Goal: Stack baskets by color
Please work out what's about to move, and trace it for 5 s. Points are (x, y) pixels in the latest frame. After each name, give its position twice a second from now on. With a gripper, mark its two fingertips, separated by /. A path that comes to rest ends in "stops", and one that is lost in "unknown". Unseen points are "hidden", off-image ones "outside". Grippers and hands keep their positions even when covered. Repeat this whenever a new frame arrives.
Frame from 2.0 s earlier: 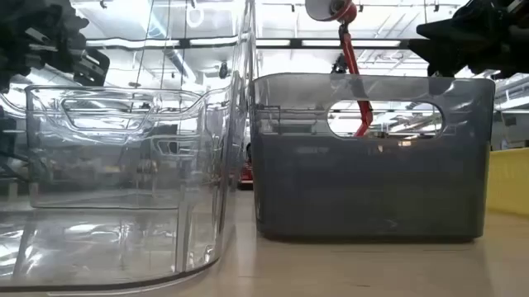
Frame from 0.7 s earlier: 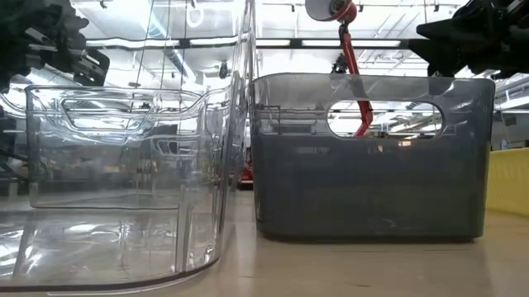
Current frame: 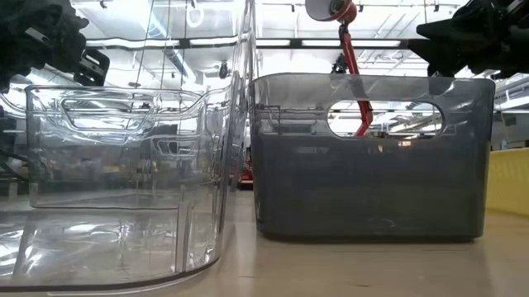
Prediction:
gray translucent basket: (372, 158) (372, 158) (372, 158) (372, 158) (372, 158) (372, 158) (372, 158) (372, 158) (375, 149) (379, 133) (378, 118)
robot's right gripper: (415, 31)/(406, 43) (417, 8)/(408, 19) (408, 11)/(402, 22) outside/(408, 9) (380, 37)/(373, 50) (354, 38)/(346, 55) (355, 26)/(337, 58) (386, 36)/(354, 79) (380, 115)/(355, 133) (385, 145)/(383, 147) (408, 47)/(408, 48)

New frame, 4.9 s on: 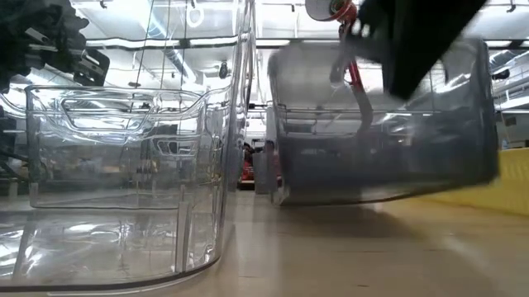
gray translucent basket: (383, 121) (357, 103) (332, 85) (321, 108) (317, 127) (315, 142) (314, 148) (313, 154) stops
robot's right gripper: (402, 86)/(402, 86) (378, 5)/(378, 5) (347, 70)/(347, 70) (323, 92)/(323, 92) (318, 114)/(318, 114) (314, 115)/(314, 118) (315, 87)/(312, 98) (286, 112)/(288, 116) (273, 119)/(276, 121) (272, 150)/(275, 152) (276, 157)/(279, 158)

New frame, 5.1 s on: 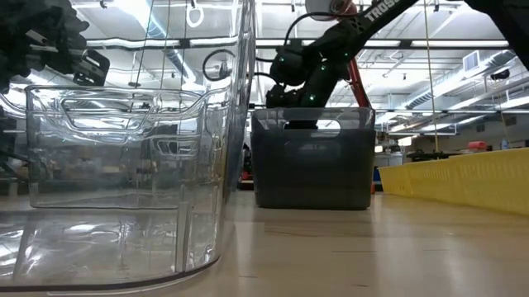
gray translucent basket: hidden hidden hidden hidden (295, 108) (301, 97) (312, 78) (313, 84) (313, 85) (314, 113) (315, 132)
robot's right gripper: (279, 161)/(281, 161) (287, 169)/(289, 169) (294, 170)/(294, 170) (294, 148)/(294, 148) (294, 107)/(294, 107) (309, 83)/(309, 83) (322, 73)/(322, 73) (325, 77)/(325, 77) (325, 76)/(325, 76) (326, 73)/(325, 77) (367, 91)/(364, 93)

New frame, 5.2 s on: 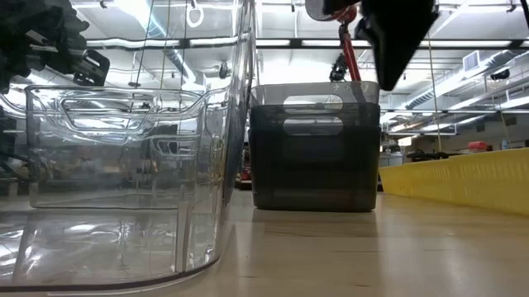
yellow slotted basket: (509, 181) (509, 181) (509, 181) (509, 181) (509, 181) (511, 182) (512, 182) (518, 152) (498, 98) (481, 106) (482, 133)
robot's right gripper: (389, 90)/(386, 91) (452, 75)/(445, 77) (527, 98)/(526, 98) outside outside outside outside outside outside (515, 101)/(515, 101) (504, 136)/(503, 136)

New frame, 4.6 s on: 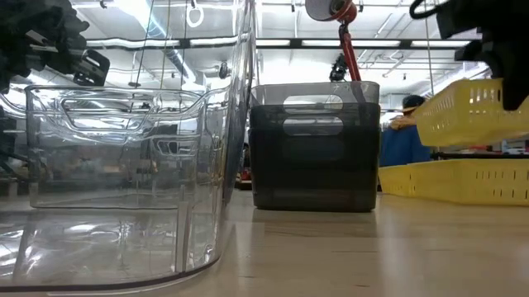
yellow slotted basket: (481, 115) (483, 140) (480, 161) (478, 175) stops
yellow slotted basket: (420, 181) (420, 181) (420, 181) (420, 181) (420, 181) (420, 181) (420, 181) (420, 181) (429, 168) (442, 150) (455, 131)
robot's right gripper: (511, 111)/(511, 111) (507, 142)/(507, 142) (513, 147)/(505, 149) (461, 124)/(456, 124) (439, 135)/(439, 135) (443, 156)/(444, 156) (440, 159)/(439, 158) (436, 173)/(433, 171) (438, 187)/(437, 185) (444, 165)/(444, 165) (464, 132)/(464, 132)

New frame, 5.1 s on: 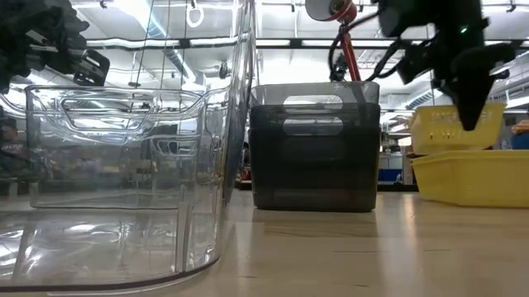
yellow slotted basket: (456, 129) (469, 138) (481, 148) (483, 166) stops
robot's left gripper: (78, 24)/(55, 8) (78, 24)/(55, 8) (78, 24)/(55, 8) (78, 23)/(55, 8) (78, 24)/(55, 8) (122, 30)/(111, 15) (127, 28)/(117, 12) outside (93, 8)/outside outside outside
robot's right gripper: (469, 130)/(469, 130) (502, 126)/(502, 126) (517, 150)/(513, 150) (452, 100)/(449, 102) (397, 70)/(395, 72) (409, 40)/(406, 45) (411, 36)/(407, 41) (400, 7)/(397, 11) (404, 18)/(400, 22) (405, 24)/(401, 28) (402, 34)/(399, 37)

